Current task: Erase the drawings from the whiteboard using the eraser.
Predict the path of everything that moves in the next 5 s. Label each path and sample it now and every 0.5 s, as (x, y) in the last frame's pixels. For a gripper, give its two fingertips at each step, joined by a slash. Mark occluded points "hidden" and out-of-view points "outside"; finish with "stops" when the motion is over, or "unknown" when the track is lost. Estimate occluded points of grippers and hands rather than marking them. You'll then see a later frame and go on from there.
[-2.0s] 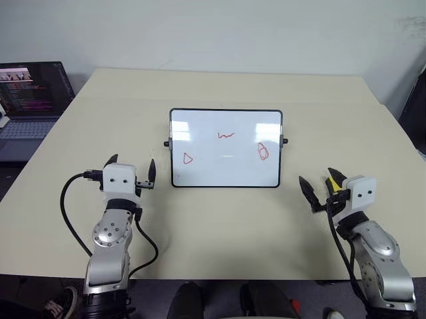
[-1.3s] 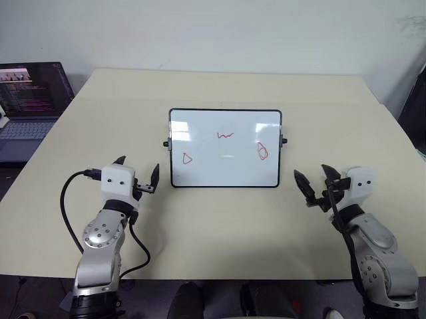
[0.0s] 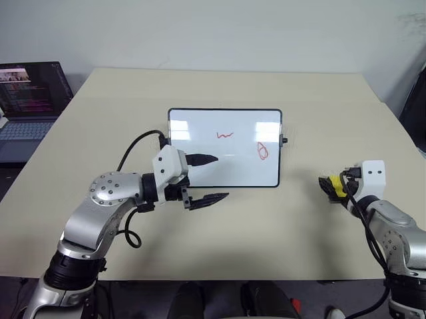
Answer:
yellow and black eraser: (337, 186) (337, 186) (337, 183) (315, 183) (282, 187) (251, 180) (210, 163) (188, 155) hidden hidden (194, 154)
left gripper: (218, 159)/(230, 193) (222, 164)/(232, 199) (220, 166)/(230, 199) (204, 169)/(217, 198) (190, 170)/(206, 195) (158, 168)/(179, 191) (147, 174)/(170, 193) (156, 178)/(175, 200) (163, 179)/(180, 203) (166, 181)/(183, 205) (169, 181)/(185, 204)
right gripper: (318, 177)/(345, 175) (322, 180)/(345, 177) (325, 177)/(343, 175) (301, 180)/(319, 176) (266, 187)/(282, 179) (235, 182)/(248, 171) (201, 169)/(207, 155) (186, 163)/(188, 149) (189, 168)/(191, 154) (191, 164)/(193, 150) (192, 161)/(195, 147)

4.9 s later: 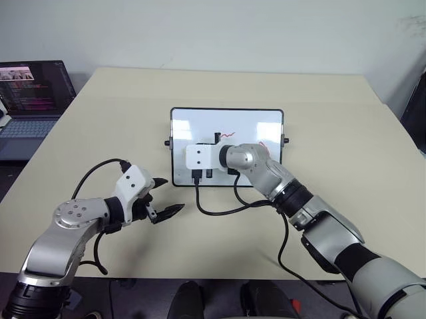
yellow and black eraser: (194, 154) hidden (204, 158) (218, 147) (232, 135) (233, 133) (226, 136) (220, 139) (231, 137) (238, 139) (240, 140)
left gripper: (168, 181)/(185, 204) (170, 181)/(186, 204) (172, 168)/(190, 190) (172, 165)/(190, 187) (172, 162)/(190, 183) (171, 162)/(191, 184) (172, 162)/(191, 184) (172, 162)/(191, 185) (175, 161)/(194, 184) (179, 161)/(197, 183) (184, 159)/(200, 182)
right gripper: (192, 160)/(194, 146) (194, 163)/(196, 150) (200, 164)/(206, 151) (213, 152)/(221, 140) (226, 139)/(235, 129) (226, 137)/(237, 127) (221, 140)/(230, 130) (215, 144)/(224, 132) (226, 141)/(235, 130) (231, 142)/(242, 132) (230, 142)/(244, 133)

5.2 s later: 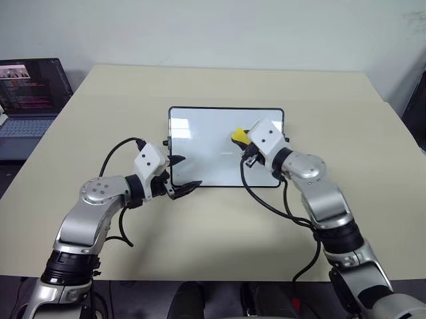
yellow and black eraser: (242, 139) (266, 165) (267, 157) (266, 145) (269, 152) (267, 155) (277, 153) (305, 177) (315, 180) (311, 177) (312, 178)
left gripper: (186, 158)/(202, 181) (199, 151)/(212, 177) (205, 153)/(217, 180) (204, 156)/(215, 184) (205, 156)/(217, 184) (206, 157)/(217, 185) (213, 160)/(224, 189) (232, 165)/(239, 197) (253, 170)/(257, 204) (233, 164)/(243, 195) (138, 149)/(170, 162)
right gripper: (232, 140)/(246, 130) (253, 165)/(269, 157) (255, 156)/(271, 150) (256, 145)/(271, 139) (260, 152)/(274, 146) (257, 155)/(272, 149) (267, 153)/(282, 147) (295, 176)/(312, 172) (305, 176)/(322, 173) (297, 170)/(318, 168) (288, 173)/(320, 170)

